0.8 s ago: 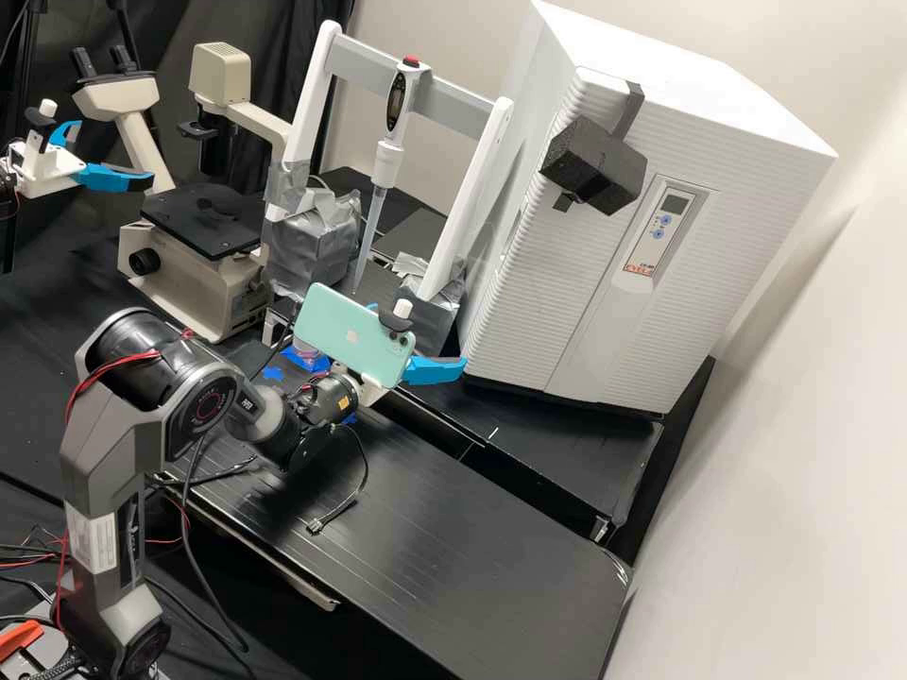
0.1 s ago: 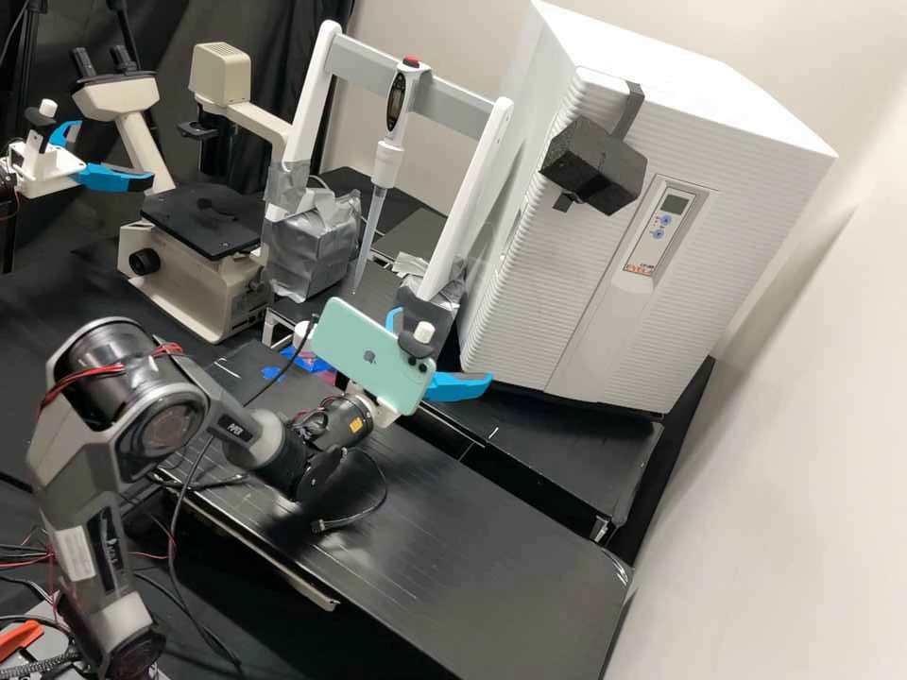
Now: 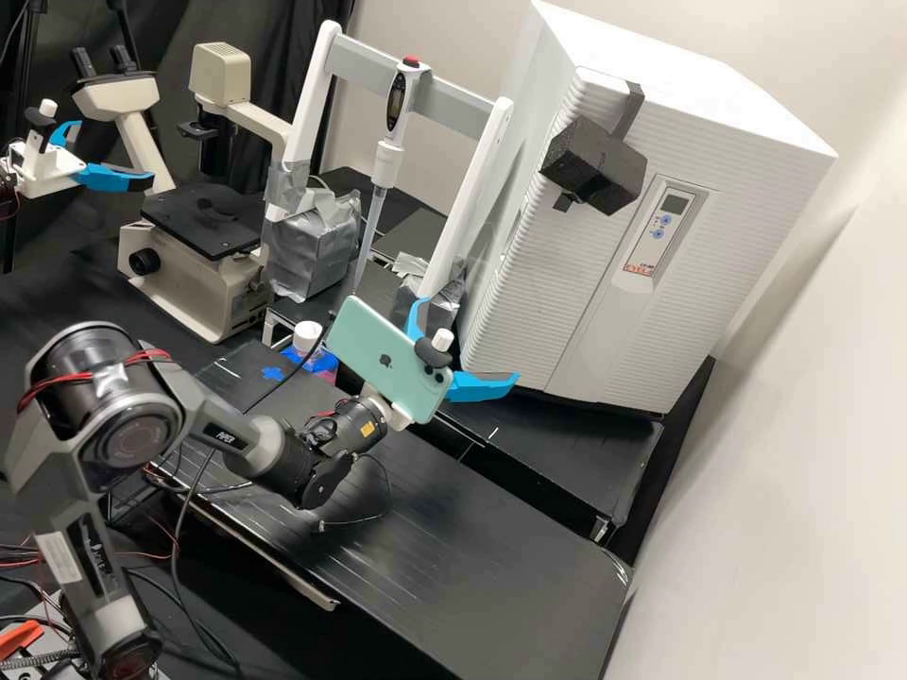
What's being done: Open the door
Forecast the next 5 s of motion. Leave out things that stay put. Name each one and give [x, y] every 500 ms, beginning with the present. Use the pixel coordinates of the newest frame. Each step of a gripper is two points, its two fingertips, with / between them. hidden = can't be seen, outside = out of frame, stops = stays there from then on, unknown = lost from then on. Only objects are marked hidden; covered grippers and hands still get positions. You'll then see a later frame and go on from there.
right blue gripper: [429, 299]/[517, 375] [466, 255]/[561, 333] [490, 231]/[584, 306] [500, 231]/[583, 297] [509, 231]/[583, 289] [508, 228]/[587, 291] [506, 226]/[592, 294] [508, 225]/[589, 288] [510, 224]/[584, 279] [513, 225]/[579, 272] [517, 229]/[569, 266]

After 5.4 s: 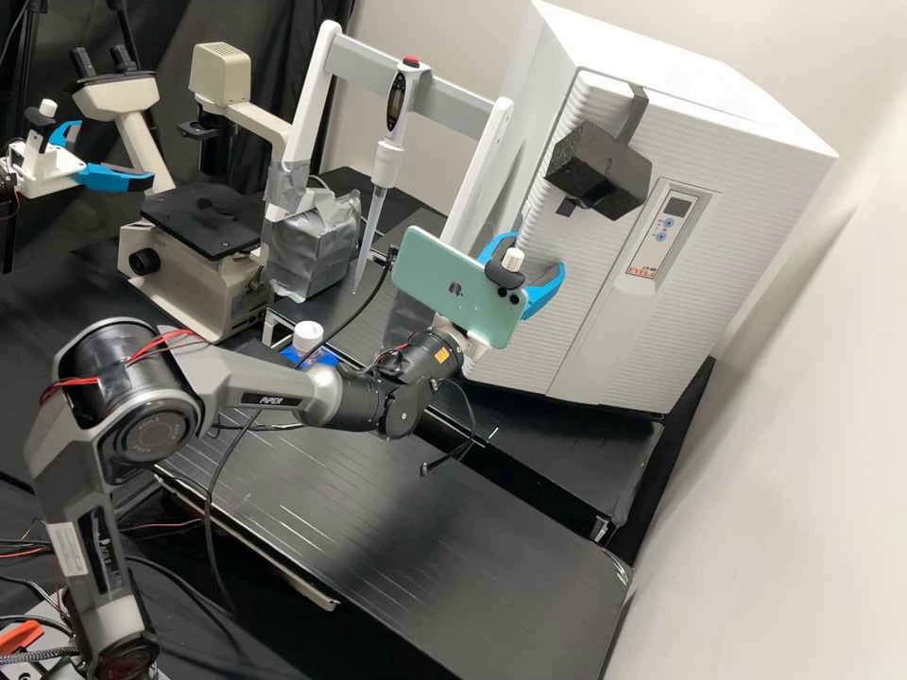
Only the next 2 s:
white ribbed incubator door: [636, 252] [651, 265] [667, 281] [679, 295] [682, 297]
right blue gripper: [520, 232]/[563, 262] [540, 270]/[572, 295] [565, 306]/[587, 329] [567, 344]/[588, 374] [543, 370]/[568, 409]

